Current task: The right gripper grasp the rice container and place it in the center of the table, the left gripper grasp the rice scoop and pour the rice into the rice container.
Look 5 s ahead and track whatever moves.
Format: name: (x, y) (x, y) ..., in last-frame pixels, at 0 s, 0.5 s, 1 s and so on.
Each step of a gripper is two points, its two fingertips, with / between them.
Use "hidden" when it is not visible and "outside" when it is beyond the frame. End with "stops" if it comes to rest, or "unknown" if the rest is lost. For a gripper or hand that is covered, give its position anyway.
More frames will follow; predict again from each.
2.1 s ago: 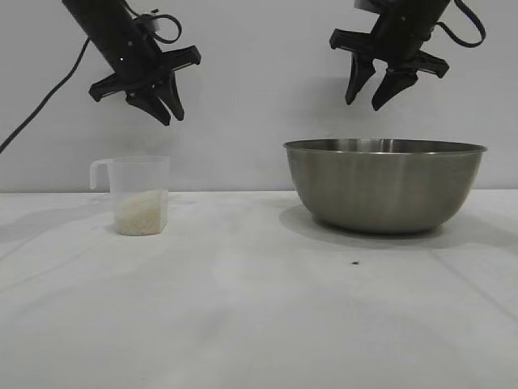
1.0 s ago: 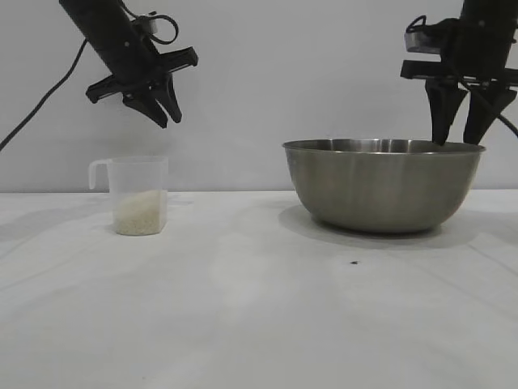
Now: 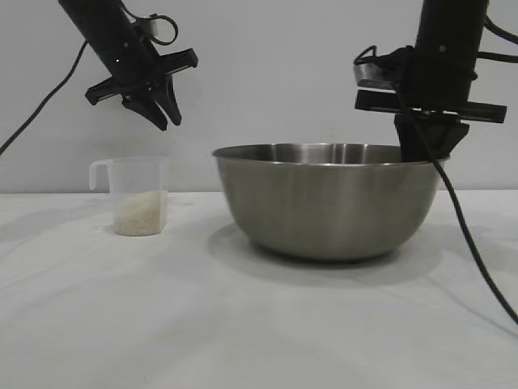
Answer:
stainless steel bowl: (329, 197) (310, 218) stops
left gripper: (164, 130)/(178, 125) (160, 128)/(176, 123) (156, 130)/(173, 124) (148, 126)/(165, 121) (144, 115)/(164, 109) (146, 86)/(167, 79) (162, 52)/(182, 45) (144, 67)/(165, 63) (81, 90)/(110, 92) (43, 132)/(76, 133) (34, 178)/(67, 173)
right gripper: (413, 176)/(423, 178) (396, 182)/(420, 183) (374, 147)/(426, 144) outside outside outside outside outside outside outside outside

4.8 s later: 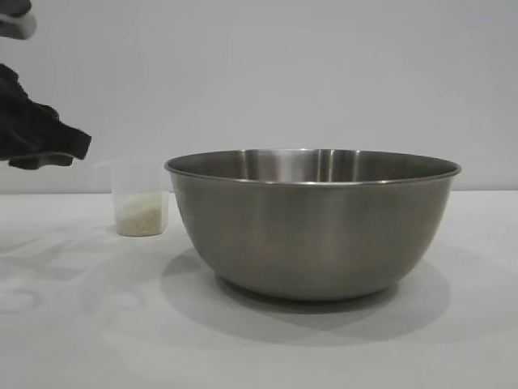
clear plastic measuring cup: (138, 194) (138, 194) (138, 194) (138, 194) (138, 194) (138, 194) (177, 112) (239, 90) (273, 98) (279, 106) (277, 110)
left gripper: (32, 168)/(66, 164) (38, 199)/(70, 193) (69, 218)/(95, 210) (89, 218)/(109, 208) (97, 202)/(113, 195) (104, 184)/(115, 181) (157, 80)/(163, 70) (257, 43)/(257, 30) (310, 49)/(313, 35) (322, 66)/(328, 53) (323, 75)/(329, 62)

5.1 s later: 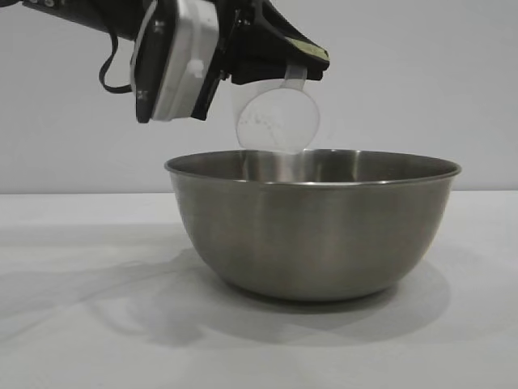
clear plastic measuring cup: (276, 110) (263, 60) (162, 84) (121, 156) (102, 213) (113, 213) stops
left gripper: (322, 76)/(329, 63) (265, 19)/(271, 11) (129, 63)/(139, 62) (84, 135)/(93, 133) (53, 197)/(67, 195) (4, 243)/(37, 239) outside outside outside outside outside

